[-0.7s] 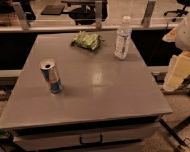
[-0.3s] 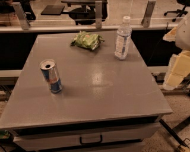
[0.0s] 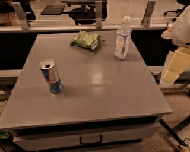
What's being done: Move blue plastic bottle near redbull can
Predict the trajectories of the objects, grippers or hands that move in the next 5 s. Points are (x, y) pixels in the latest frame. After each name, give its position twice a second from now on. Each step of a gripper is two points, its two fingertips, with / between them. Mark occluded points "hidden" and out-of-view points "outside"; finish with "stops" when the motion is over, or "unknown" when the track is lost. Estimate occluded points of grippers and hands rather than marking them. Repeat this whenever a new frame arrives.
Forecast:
clear plastic water bottle: (123, 40) (123, 40) (123, 40) (123, 40) (123, 40) (123, 40) (123, 40) (123, 40) (121, 39) (116, 37) (107, 39)
robot gripper: (164, 84)/(162, 36) (154, 68)/(159, 28) (143, 55)/(152, 23) (135, 48)/(144, 23) (130, 45)/(138, 23) (126, 45)/(134, 24) (122, 45)/(130, 26) (120, 44)/(125, 30) (117, 43)/(120, 33) (113, 42)/(115, 32) (105, 44)/(107, 34)

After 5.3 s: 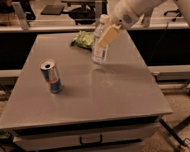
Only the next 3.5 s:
clear plastic water bottle: (101, 42) (98, 44) (90, 49) (84, 55) (79, 61) (76, 63) (74, 64) (73, 65)
robot gripper: (99, 47)/(101, 36) (96, 49)/(98, 38) (89, 55)/(91, 43) (84, 60)/(85, 48) (79, 66)/(80, 53) (76, 69)/(77, 56) (77, 73)/(74, 53) (80, 77)/(72, 50)

